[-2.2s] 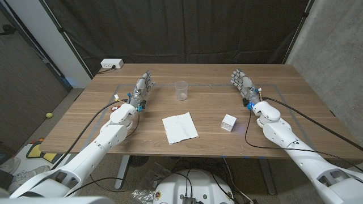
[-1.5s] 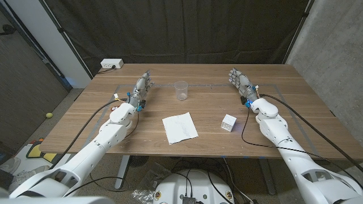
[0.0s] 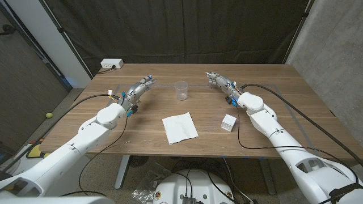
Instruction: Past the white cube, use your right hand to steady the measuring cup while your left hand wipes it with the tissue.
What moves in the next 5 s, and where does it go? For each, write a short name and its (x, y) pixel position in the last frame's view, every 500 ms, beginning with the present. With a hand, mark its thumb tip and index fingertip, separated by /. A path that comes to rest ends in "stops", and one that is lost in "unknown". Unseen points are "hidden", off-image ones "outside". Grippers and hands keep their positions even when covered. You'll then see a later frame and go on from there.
left robot hand: (156, 80)/(151, 75) (158, 86)/(152, 78) (159, 91)/(154, 81) (160, 97)/(156, 86) (161, 101)/(157, 88) (161, 102)/(157, 89) (160, 102)/(157, 90) (160, 101)/(157, 90) stops
right robot hand: (209, 80)/(206, 73) (200, 80)/(202, 75) (193, 83)/(198, 76) (187, 87)/(194, 78) (183, 92)/(191, 80) (181, 91)/(190, 80) (178, 92)/(187, 80) (175, 93)/(183, 80) (171, 93)/(179, 80) (169, 92)/(176, 81) (168, 91)/(173, 82)

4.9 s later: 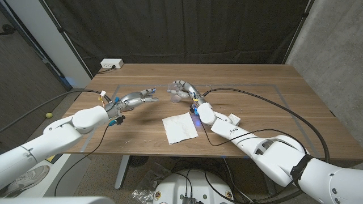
clear plastic measuring cup: (175, 92) (178, 92) (184, 87) (188, 85) (191, 84) (193, 83) stops
white paper tissue: (180, 128) (180, 128) (180, 128) (180, 128) (180, 128) (180, 128) (180, 128) (180, 128) (181, 127) (185, 124) (183, 121)
left robot hand: (158, 99)/(155, 89) (160, 100)/(157, 89) (166, 104)/(164, 91) (169, 110)/(171, 94) (171, 117)/(177, 98) (171, 124)/(181, 105) (170, 129)/(183, 110) (171, 132)/(184, 114) (171, 133)/(185, 118) (175, 129)/(184, 121) (174, 124)/(181, 120)
right robot hand: (167, 91)/(173, 82) (170, 89)/(175, 82) (176, 84)/(181, 75) (181, 81)/(185, 73) (183, 80)/(188, 71) (185, 79)/(191, 71) stops

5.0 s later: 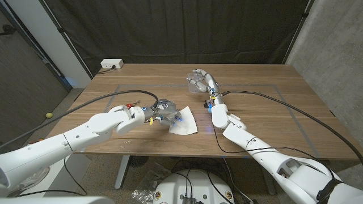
white paper tissue: (183, 121) (178, 120) (178, 109) (176, 93) (173, 82) (172, 75) (175, 73) (178, 72) (179, 71) (180, 70) (181, 74)
left robot hand: (174, 124)/(181, 120) (170, 120)/(175, 117) (169, 111)/(173, 106) (167, 98)/(169, 92) (165, 88)/(167, 82) (167, 81)/(167, 76) (170, 78)/(171, 74) (174, 77)/(174, 73) (176, 76)/(176, 72) (178, 76)/(178, 71) (179, 79)/(180, 74)
right robot hand: (187, 79)/(193, 71) (187, 78)/(192, 70) (187, 78)/(193, 70) (189, 77)/(194, 70) (190, 75)/(194, 70) (188, 74)/(190, 69) (185, 73)/(187, 68) (185, 73)/(186, 68) (185, 72)/(187, 67) stops

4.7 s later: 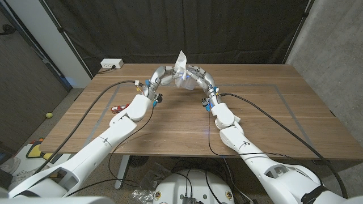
clear plastic measuring cup: (190, 79) (193, 78) (194, 78) (196, 77) (196, 77) (197, 78) (198, 79) (201, 81) (204, 83) (206, 87) (206, 90)
white paper tissue: (180, 70) (181, 76) (181, 83) (183, 80) (182, 76) (181, 71) (179, 69) (178, 74) (176, 81) (174, 90) (171, 95)
left robot hand: (179, 75)/(179, 71) (179, 82)/(181, 76) (181, 87)/(182, 83) (182, 84)/(183, 79) (180, 81)/(181, 76) (178, 77)/(179, 72) (176, 75)/(177, 70) (173, 79)/(174, 74) (171, 84)/(173, 80) (169, 90)/(171, 87) (165, 95)/(168, 92)
right robot hand: (186, 71)/(187, 66) (188, 70)/(189, 65) (188, 69)/(190, 64) (189, 69)/(191, 63) (190, 69)/(192, 64) (191, 70)/(193, 64) (191, 71)/(194, 65) (192, 75)/(196, 67) (194, 79)/(199, 70) (196, 83)/(202, 74) (197, 86)/(203, 79)

